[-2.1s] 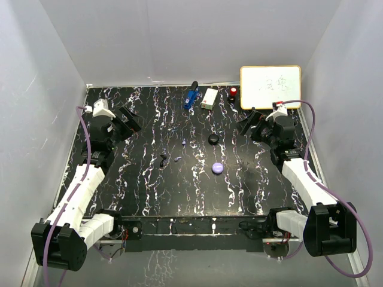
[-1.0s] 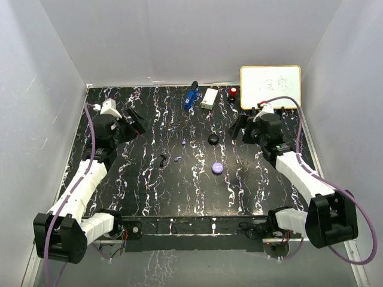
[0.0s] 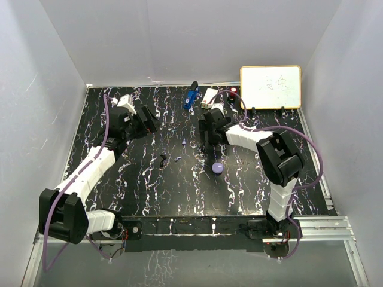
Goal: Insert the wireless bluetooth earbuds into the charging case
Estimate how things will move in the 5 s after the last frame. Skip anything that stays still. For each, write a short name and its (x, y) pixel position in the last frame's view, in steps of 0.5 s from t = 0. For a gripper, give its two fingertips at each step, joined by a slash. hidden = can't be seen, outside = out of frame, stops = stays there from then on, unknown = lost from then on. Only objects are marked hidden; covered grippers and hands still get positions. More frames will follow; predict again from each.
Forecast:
black charging case: (214, 139) (214, 139) (212, 140) (209, 142) (202, 143) (190, 142) (186, 143) stops
robot's left gripper: (144, 129)/(161, 123) (145, 130)/(162, 124) (145, 130)/(162, 124) (147, 131)/(164, 124) (158, 136)/(171, 129) (175, 139)/(184, 134) (180, 140)/(186, 137) (181, 140)/(185, 137) stops
robot's right gripper: (205, 138)/(223, 136) (208, 140)/(224, 138) (210, 140)/(221, 138) (209, 140)/(219, 139) (197, 138)/(206, 134) (184, 145)/(191, 138) (183, 146)/(190, 140) (183, 146)/(190, 140) (182, 146)/(189, 139) (181, 144)/(189, 138) (178, 146)/(191, 136)

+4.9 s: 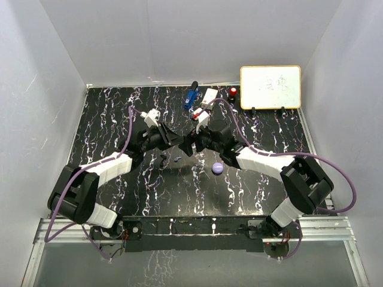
black charging case: (184, 142) (184, 141) (185, 140) (186, 139) (185, 141) (172, 135) (164, 136) (159, 135) (155, 134) (150, 134) (148, 135)
robot's left gripper: (183, 140)/(185, 139) (181, 140)/(183, 139) (182, 138)/(184, 137) (184, 137)/(185, 136) (185, 137)/(186, 136) (165, 131)/(166, 129) (161, 134)/(162, 132) (156, 134)/(156, 132) (151, 133)/(151, 131) (145, 133)/(145, 131) (143, 133)/(143, 131)
robot's right gripper: (179, 146)/(190, 136) (186, 134)/(204, 125) (192, 135)/(210, 131) (191, 138)/(209, 135) (190, 139)/(208, 136) (191, 140)/(209, 138) (181, 149)/(196, 144) (181, 149)/(194, 145) (176, 146)/(189, 143) (171, 147)/(183, 144) (166, 149)/(178, 145)

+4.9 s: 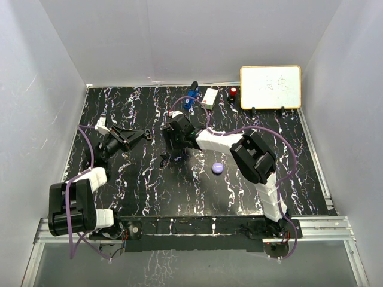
black charging case: (148, 135) (147, 135) (147, 135) (147, 135) (147, 135) (147, 135) (147, 136) (148, 136) (150, 138) (157, 138) (167, 139)
robot's left gripper: (144, 133)/(144, 131) (143, 133)/(143, 131) (143, 133)/(143, 131) (143, 133)/(143, 131) (143, 134)/(143, 132) (143, 134)/(143, 132) (143, 134)/(143, 132) (143, 134)/(143, 132) (146, 137)/(146, 135) (152, 136)/(152, 134) (165, 138)/(164, 135)
robot's right gripper: (167, 149)/(179, 145) (166, 149)/(178, 145) (172, 146)/(183, 141) (177, 142)/(186, 137) (175, 144)/(183, 140) (176, 145)/(182, 141) (176, 144)/(181, 141) (177, 143)/(180, 141) (181, 139)/(183, 138) (182, 126)/(185, 125) (180, 124)/(183, 122)

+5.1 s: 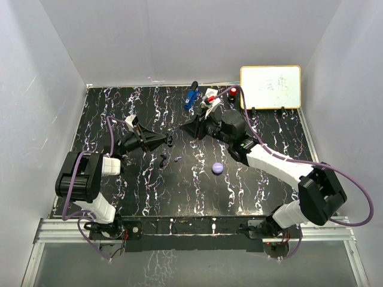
black charging case: (169, 140) (168, 139) (163, 136) (155, 134) (147, 133) (143, 133) stops
robot's left gripper: (166, 138)/(166, 136) (166, 136)/(165, 133) (159, 134)/(159, 132) (151, 132)/(150, 130) (143, 131)/(143, 129) (139, 132)/(138, 130) stops
robot's right gripper: (180, 126)/(182, 124) (186, 126)/(188, 125) (192, 149)/(194, 148) (185, 147)/(194, 145) (162, 158)/(171, 153) (159, 166)/(167, 161) (158, 162)/(167, 157) (160, 159)/(169, 154) (164, 156)/(173, 152) (170, 149)/(179, 145) (175, 141)/(184, 138)

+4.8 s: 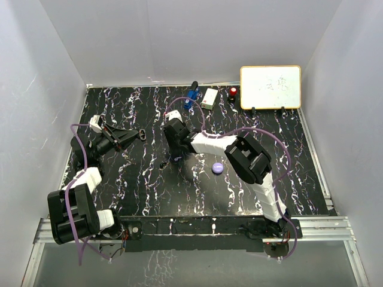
robot's right gripper: (173, 144)/(182, 140) (174, 139)/(183, 136) (172, 134)/(181, 131) (176, 142)/(184, 139) (162, 156)/(170, 151) (162, 159)/(170, 153) (173, 150)/(182, 145) (175, 144)/(183, 141) (173, 142)/(181, 140) (175, 142)/(182, 140) (178, 140)/(185, 138)

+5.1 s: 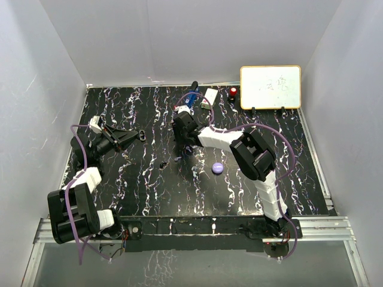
black charging case: (142, 136) (142, 136) (142, 136) (142, 136) (142, 136) (142, 136) (142, 136) (142, 136) (143, 136) (153, 137) (160, 137)
robot's left gripper: (138, 134)/(137, 132) (138, 134)/(137, 132) (138, 134)/(137, 132) (138, 134)/(137, 132) (138, 134)/(137, 132) (138, 134)/(137, 132) (138, 134)/(137, 132) (138, 134)/(137, 132) (138, 135)/(138, 132) (148, 133)/(147, 131) (158, 135)/(157, 133)
robot's right gripper: (178, 139)/(186, 138) (182, 136)/(190, 134) (178, 136)/(186, 134) (175, 136)/(183, 134) (175, 137)/(182, 135) (175, 138)/(181, 136) (176, 137)/(181, 136) (178, 137)/(180, 136) (176, 135)/(179, 134) (175, 117)/(178, 116) (176, 126)/(178, 124)

